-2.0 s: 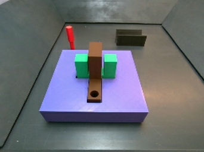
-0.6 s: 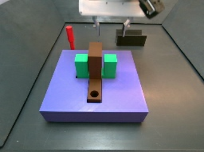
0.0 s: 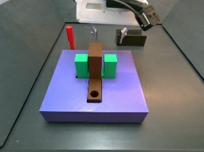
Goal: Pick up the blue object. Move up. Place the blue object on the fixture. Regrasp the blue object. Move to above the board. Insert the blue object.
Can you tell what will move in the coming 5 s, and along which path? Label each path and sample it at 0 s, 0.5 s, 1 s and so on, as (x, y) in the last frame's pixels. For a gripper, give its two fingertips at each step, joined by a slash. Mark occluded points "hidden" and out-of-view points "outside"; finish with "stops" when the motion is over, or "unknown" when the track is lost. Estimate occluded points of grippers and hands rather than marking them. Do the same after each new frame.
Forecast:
blue hexagonal peg: hidden hidden hidden hidden hidden hidden (100, 49) (100, 49) (100, 48) (103, 43) (109, 34)
gripper: (119, 42)/(96, 41) (114, 47)/(91, 46) (112, 48)/(90, 48) (111, 52)/(90, 51) (110, 54)/(89, 53) (110, 55)/(89, 55) (105, 55)/(95, 55) (105, 55)/(95, 55) (105, 55)/(96, 54) (104, 44)/(94, 44) (112, 38)/(102, 38)

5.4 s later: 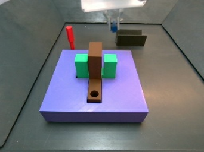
blue hexagonal peg: (114, 27) (124, 22) (131, 18) (133, 21) (130, 27) (133, 29) (133, 31) stops
gripper: (119, 29)/(109, 30) (129, 22)/(119, 23) (137, 15)/(127, 16) (140, 19)/(130, 19) (136, 25)/(127, 26) (139, 27)/(129, 28) (138, 30)/(129, 30) (138, 31)/(129, 32) (145, 27)/(124, 29) (149, 18)/(127, 20) (150, 16)/(127, 17)

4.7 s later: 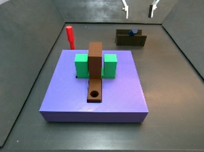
gripper: (150, 16)/(127, 18) (150, 16)/(127, 17) (151, 15)/(129, 15) (151, 16)/(130, 15) (149, 21)/(129, 20) (146, 26)/(126, 25) (144, 30)/(125, 29) (143, 30)/(124, 30) (142, 32)/(123, 32) (141, 34)/(122, 33) (141, 33)/(122, 33)

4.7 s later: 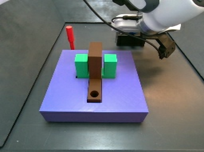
blue hexagonal peg: (133, 32) (133, 32) (133, 31) (134, 24) (135, 16) (136, 5) hidden hidden hidden hidden (100, 1)
gripper: (141, 33)/(122, 33) (137, 33)/(125, 33) (136, 33)/(127, 32) (136, 32)/(128, 32) (135, 32)/(127, 32) (142, 1)/(132, 0) outside outside outside outside outside

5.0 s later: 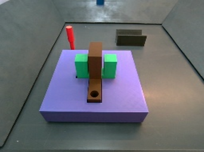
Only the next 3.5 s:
blue hexagonal peg: (100, 1) (103, 15) (106, 30) (101, 50) (98, 66) (96, 75) (94, 83) (95, 85)
gripper: outside outside (120, 16)/(95, 15) (111, 47)/(90, 45) (107, 63)/(88, 62) (106, 72)/(86, 70) (103, 82)/(85, 80) (104, 83)/(87, 81)

